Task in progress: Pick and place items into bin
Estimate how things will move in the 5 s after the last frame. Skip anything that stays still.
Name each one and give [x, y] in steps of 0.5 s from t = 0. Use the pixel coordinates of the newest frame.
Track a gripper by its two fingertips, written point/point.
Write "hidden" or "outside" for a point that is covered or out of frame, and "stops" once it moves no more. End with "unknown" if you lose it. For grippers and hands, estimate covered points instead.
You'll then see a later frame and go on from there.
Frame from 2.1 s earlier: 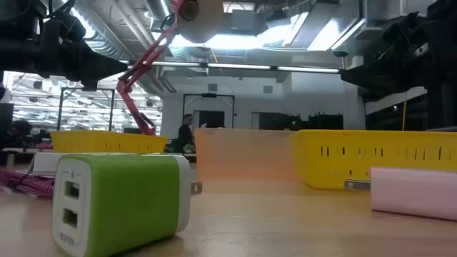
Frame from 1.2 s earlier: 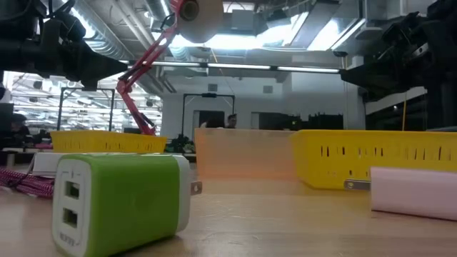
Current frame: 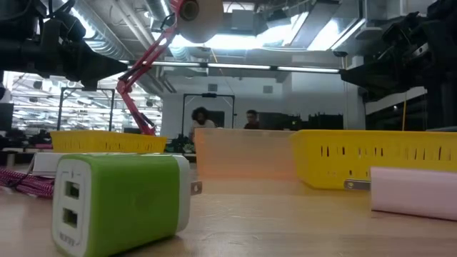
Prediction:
robot's left gripper: [127, 68]/[127, 68] [127, 68]/[127, 68] [127, 68]/[127, 68] [127, 68]/[127, 68] [127, 68]/[127, 68] [127, 69]/[127, 69] [127, 69]/[127, 69] [121, 62]/[121, 62] [125, 65]/[125, 65] [132, 64]/[132, 64] [144, 54]/[144, 54]
robot's right gripper: [342, 76]/[342, 76] [342, 76]/[342, 76] [342, 76]/[342, 76] [342, 76]/[342, 76] [342, 76]/[342, 76] [342, 76]/[342, 76] [342, 74]/[342, 74] [342, 59]/[342, 59] [341, 62]/[341, 62] [333, 57]/[333, 57] [329, 61]/[329, 61]

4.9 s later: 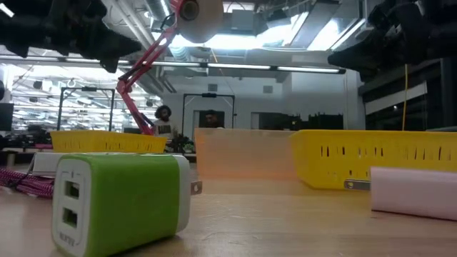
robot's left gripper: [142, 49]/[142, 49] [141, 63]/[141, 63] [136, 61]/[136, 60] [135, 46]/[135, 45] [135, 46]/[135, 45] [148, 8]/[148, 8] outside outside outside [102, 43]/[102, 43] [109, 42]/[108, 40]
robot's right gripper: [329, 60]/[329, 60] [329, 61]/[329, 61] [329, 61]/[329, 61] [329, 61]/[329, 61] [329, 62]/[329, 62] [331, 71]/[331, 71] [336, 72]/[336, 72] [346, 67]/[346, 67] [346, 69]/[346, 69] [347, 74]/[347, 74] [347, 75]/[347, 75]

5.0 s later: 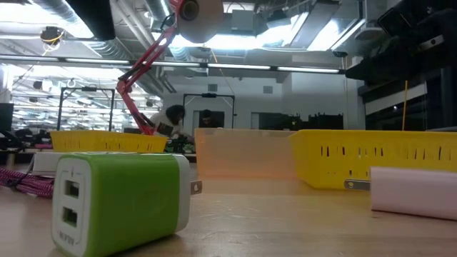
robot's left gripper: [109, 42]/[108, 40] [137, 69]/[131, 74] [149, 111]/[141, 130] [157, 118]/[150, 139] [132, 112]/[128, 131] [96, 89]/[93, 102] [119, 107]/[114, 123] [146, 123]/[141, 142] [160, 127]/[154, 146] [158, 129]/[151, 149] [152, 144]/[142, 167]
robot's right gripper: [347, 75]/[347, 75] [348, 77]/[348, 77] [348, 77]/[348, 77] [350, 84]/[350, 84] [350, 84]/[350, 84] [350, 83]/[350, 83] [349, 82]/[349, 82] [351, 85]/[351, 85] [351, 86]/[351, 86] [351, 86]/[351, 86] [352, 90]/[352, 90]

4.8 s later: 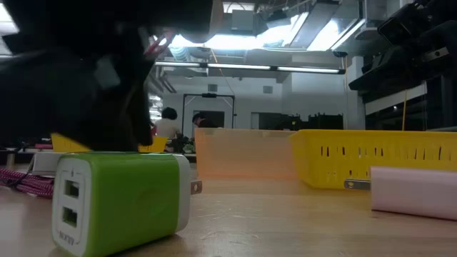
robot's left gripper: [149, 144]/[139, 166] [144, 154]/[133, 176] [138, 156]/[126, 179] [130, 149]/[119, 170] [133, 147]/[123, 167] [151, 91]/[150, 105] [85, 25]/[91, 22] [31, 72]/[38, 61] [30, 126]/[38, 109] [27, 162]/[37, 145] [29, 176]/[43, 159]

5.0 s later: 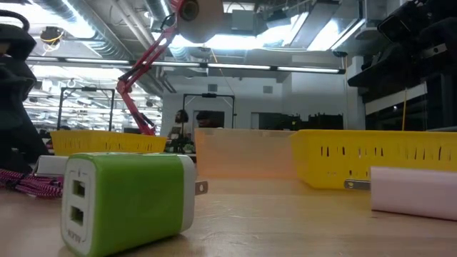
white cardboard box: [106, 168] [106, 168] [106, 168] [106, 168] [123, 170] [137, 172] [142, 170] stops
robot's left gripper: [29, 176]/[43, 159] [38, 172]/[52, 154] [50, 170]/[65, 153] [51, 171]/[66, 154] [65, 175]/[80, 159] [69, 172]/[83, 154] [71, 168]/[84, 151] [74, 165]/[84, 148] [94, 113]/[98, 96] [109, 89]/[109, 76] [104, 89]/[100, 76]
robot's right gripper: [350, 83]/[350, 83] [350, 84]/[350, 84] [350, 84]/[350, 84] [350, 84]/[350, 84] [350, 84]/[350, 84] [350, 84]/[350, 84] [350, 84]/[350, 84] [350, 84]/[350, 84] [347, 71]/[347, 71] [333, 42]/[333, 42] [279, 46]/[279, 46]

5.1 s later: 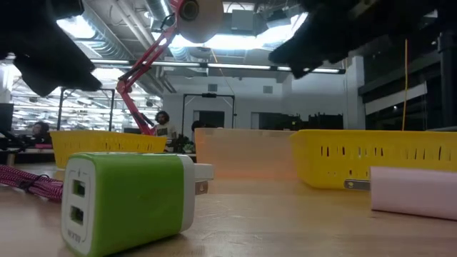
white cardboard box: [145, 169] [145, 169] [145, 170] [141, 171] [131, 172] [120, 173] [114, 175] [111, 175] [107, 177] [98, 175] [86, 173]
pink braided cable: [34, 183] [34, 183] [34, 183] [33, 184] [31, 186] [27, 190] [18, 193] [15, 193] [10, 194] [6, 192] [2, 188]
robot's left gripper: [98, 86]/[91, 71] [66, 72]/[44, 51] [39, 56]/[7, 32] [39, 57]/[6, 33] [39, 58]/[9, 33] [37, 98]/[26, 77] [47, 126]/[51, 104] [44, 162]/[50, 142] [41, 168]/[47, 148] [51, 186]/[55, 165] [67, 169]/[68, 148]
robot's right gripper: [269, 61]/[269, 61] [210, 125]/[210, 125] [191, 153]/[191, 153] [203, 169]/[203, 169] [199, 186]/[199, 186] [191, 183]/[191, 183] [185, 180]/[185, 180] [180, 178]/[180, 178] [179, 177]/[179, 177] [177, 176]/[177, 176] [175, 174]/[175, 174]

